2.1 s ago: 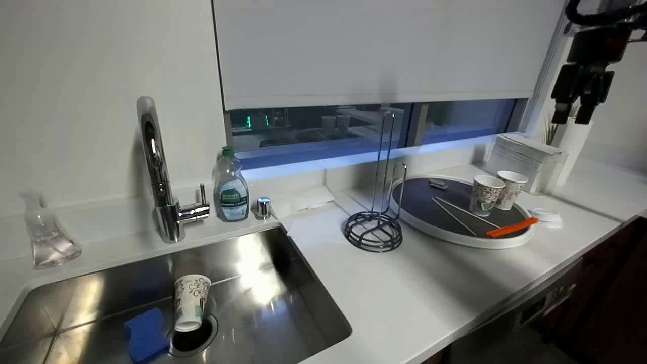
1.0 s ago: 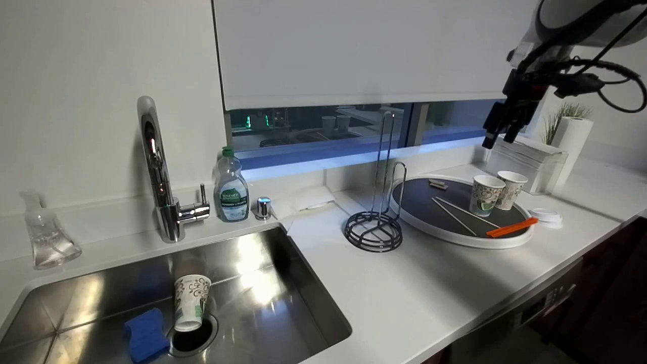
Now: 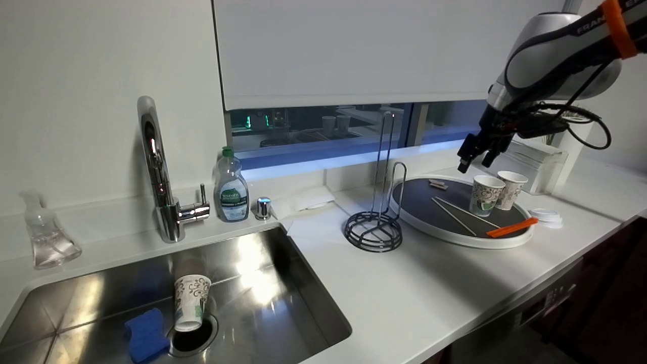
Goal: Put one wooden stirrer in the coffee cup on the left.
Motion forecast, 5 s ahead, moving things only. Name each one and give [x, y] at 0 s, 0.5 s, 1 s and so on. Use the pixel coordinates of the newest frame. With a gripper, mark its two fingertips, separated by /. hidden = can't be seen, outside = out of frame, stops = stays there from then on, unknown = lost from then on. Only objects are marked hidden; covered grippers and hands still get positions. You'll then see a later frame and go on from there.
wooden stirrer: [454, 216] [454, 216] [454, 216] [454, 216] [454, 216] [454, 216] [451, 217] [441, 214] [442, 202] [451, 185] [467, 169]
gripper: [485, 165]/[463, 171] [467, 187]/[441, 189] [463, 198]/[435, 195] [460, 202]/[433, 198] [454, 202]/[428, 199] [445, 203]/[425, 201] [434, 202]/[429, 202] [432, 202]/[430, 202] [430, 187]/[428, 187] [446, 162]/[444, 162] [471, 140]/[469, 140]

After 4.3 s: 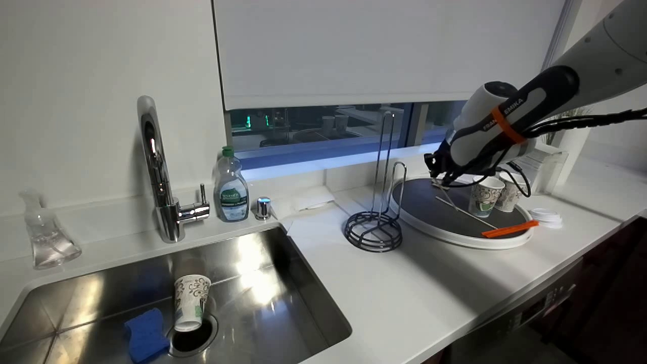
wooden stirrer: [444, 192] [459, 177] [475, 161] [483, 155] [490, 156] hidden hidden hidden hidden hidden hidden
gripper: [434, 175]/[432, 175] [463, 148]/[461, 148] [473, 136]/[472, 136] [474, 134]/[473, 134] [480, 136]/[479, 136] [491, 135]/[489, 135] [494, 134]/[492, 134] [490, 135]/[488, 135] [485, 139]/[483, 139] [482, 143]/[481, 143] [481, 145]/[480, 145]

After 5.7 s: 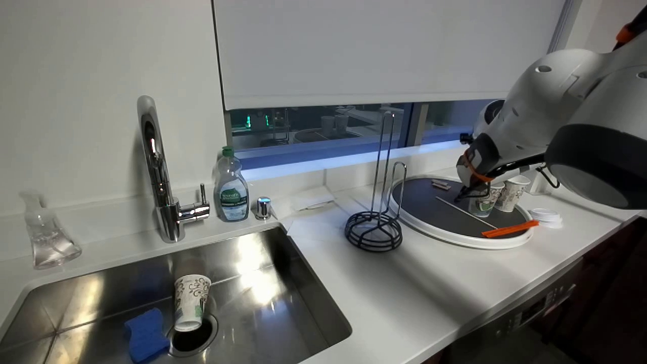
gripper: [491, 143]/[471, 144] [494, 139]/[465, 140] [494, 141]/[465, 141] [499, 145]/[470, 145] [494, 152]/[475, 152] [484, 155]/[481, 155] [482, 153]/[480, 153] [482, 151]/[480, 151] [490, 148]/[488, 148] [486, 153]/[484, 153] [489, 157]/[487, 157]

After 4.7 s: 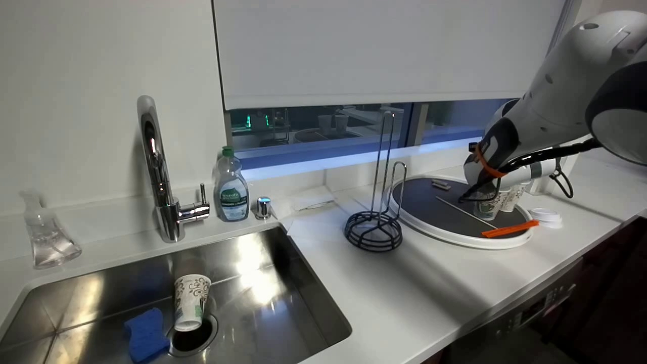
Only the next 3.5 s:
gripper: [487, 155]/[485, 155] [490, 157]/[488, 157] [496, 158]/[482, 158] [506, 154]/[476, 155] [505, 147]/[475, 147] [505, 139]/[475, 136] [514, 146]/[482, 144] [522, 155]/[490, 153]

